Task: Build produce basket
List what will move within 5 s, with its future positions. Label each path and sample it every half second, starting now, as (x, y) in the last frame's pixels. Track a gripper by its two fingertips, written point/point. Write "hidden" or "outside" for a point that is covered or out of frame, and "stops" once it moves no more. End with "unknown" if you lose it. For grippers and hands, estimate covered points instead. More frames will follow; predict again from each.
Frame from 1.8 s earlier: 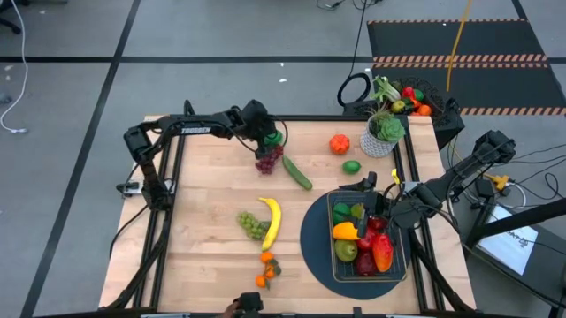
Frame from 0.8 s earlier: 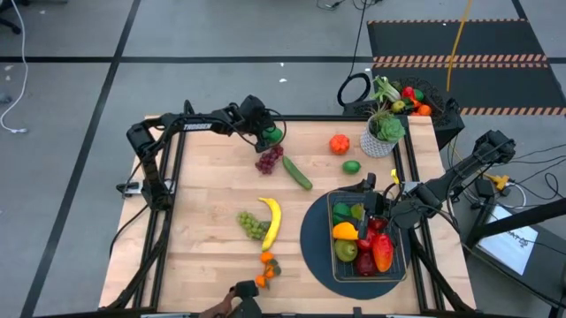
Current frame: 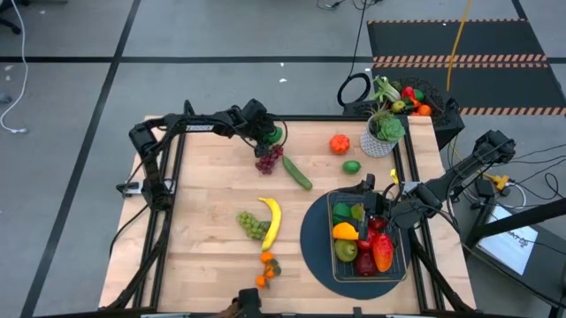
green avocado: (274, 135) (276, 142) (282, 166) (287, 178) (289, 179) (287, 176) (287, 180) (287, 184) (287, 182) (285, 189) (284, 192)
robot's left gripper: (269, 131)/(272, 145) (273, 136)/(276, 151) (284, 159)/(283, 178) (296, 165)/(288, 179) (294, 167)/(290, 187) (287, 171)/(292, 189) (285, 175)/(291, 190) (286, 180)/(289, 198) (289, 177)/(289, 196) (286, 185)/(284, 203) (285, 191)/(284, 208)
robot's right gripper: (334, 214)/(338, 191) (334, 214)/(338, 191) (333, 213)/(338, 191) (331, 209)/(336, 188) (331, 209)/(336, 188) (331, 208)/(336, 188) (331, 208)/(336, 188) (331, 208)/(336, 188) (331, 211)/(335, 189) (324, 209)/(330, 184) (300, 210)/(302, 186)

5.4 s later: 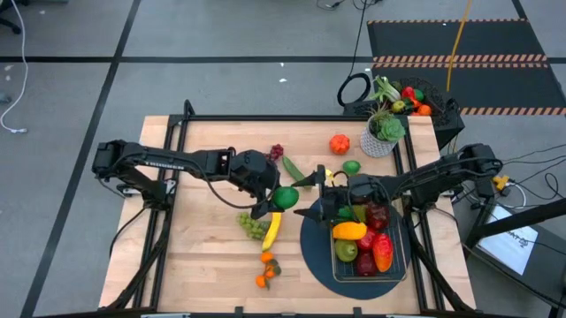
green avocado: (285, 198) (288, 196) (290, 197) (294, 206) (305, 221) (326, 225) (337, 226) (348, 226) (350, 221) (350, 215) (347, 216)
robot's left gripper: (285, 194)/(283, 211) (290, 195)/(288, 211) (292, 188)/(291, 207) (292, 185)/(290, 207) stops
robot's right gripper: (293, 211)/(291, 185) (289, 210)/(286, 186) (289, 211)/(287, 191) (292, 220)/(290, 199) (302, 231)/(302, 209) (326, 238)/(327, 215) (342, 243)/(342, 221) (349, 240)/(348, 218) (340, 228)/(341, 209) (347, 224)/(351, 205) (344, 226)/(348, 204)

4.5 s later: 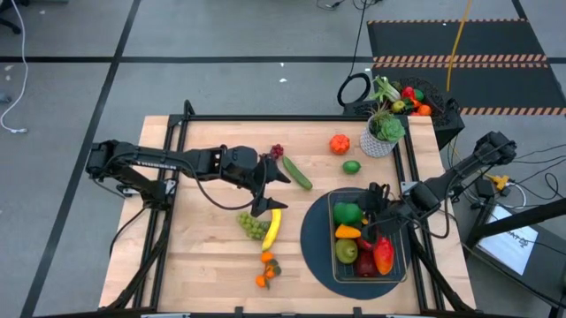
green avocado: (350, 215) (347, 216) (344, 217) (344, 218) (343, 218) (343, 224) (343, 231) stops
robot's right gripper: (347, 224)/(351, 205) (344, 226)/(348, 204) (336, 214)/(343, 193) (333, 209)/(341, 187) (335, 224)/(338, 203) (339, 227)/(339, 207) (336, 175)/(348, 157) (338, 175)/(347, 158) (345, 169)/(352, 151) (347, 174)/(352, 155) (348, 172)/(352, 160)

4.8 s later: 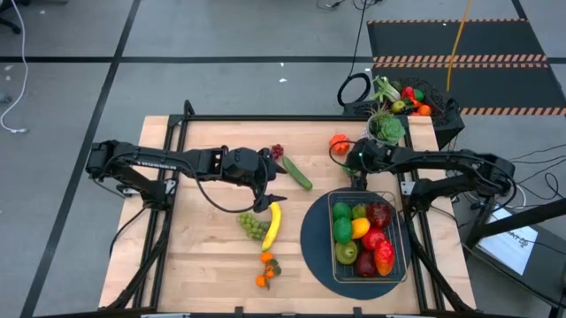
green lime: (352, 167) (349, 170) (347, 173) (342, 182) (340, 193) (341, 197) (341, 198) (341, 197) (342, 194) (346, 207) (349, 220)
robot's right gripper: (348, 174)/(353, 159) (346, 167)/(351, 158) (343, 170)/(347, 161) (339, 189)/(342, 180) (338, 201)/(338, 190) (338, 204)/(338, 191) (338, 204)/(338, 190) (338, 204)/(338, 190) (339, 201)/(339, 187) (340, 199)/(338, 188) (340, 210)/(340, 198)

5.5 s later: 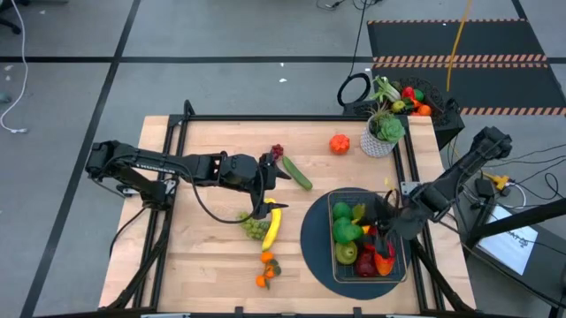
green lime: (352, 232) (362, 253) (360, 261) (354, 269) stops
robot's left gripper: (290, 179)/(288, 206) (291, 179)/(288, 206) (291, 179)/(288, 206) (289, 173)/(289, 200) (285, 163)/(286, 189) (292, 166)/(291, 192) (297, 165)/(298, 189) (296, 146)/(299, 170) (289, 152)/(291, 176) (284, 154)/(286, 178) (284, 154)/(286, 178)
robot's right gripper: (353, 240)/(352, 228) (367, 260)/(367, 248) (364, 258)/(365, 241) (344, 218)/(351, 201) (342, 204)/(351, 187) (334, 201)/(343, 185) (328, 187)/(338, 172) (323, 165)/(334, 150) (328, 130)/(338, 115) (325, 140)/(332, 122) (328, 147)/(332, 129)

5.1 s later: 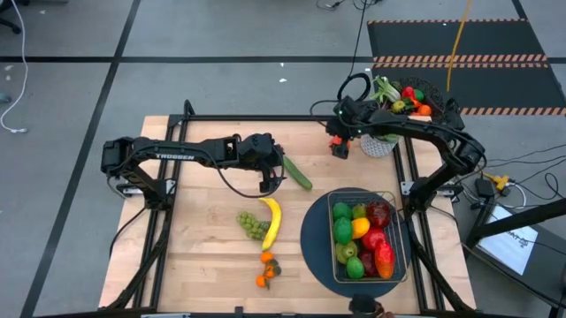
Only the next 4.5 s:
orange-red pomegranate: (340, 144) (340, 144) (343, 144) (343, 149) (341, 161) (332, 185) (325, 187) stops
robot's left gripper: (284, 154)/(286, 178) (284, 154)/(286, 178) (284, 154)/(286, 178) (284, 154)/(286, 178) (284, 155)/(285, 178) (285, 158)/(286, 181) (285, 167)/(286, 191) (285, 181)/(285, 206) stops
robot's right gripper: (329, 146)/(333, 129) (333, 149)/(337, 132) (336, 148)/(341, 133) (332, 150)/(338, 135) (336, 165)/(343, 150) (328, 193)/(330, 177) (325, 193)/(324, 174) (327, 201)/(324, 178) stops

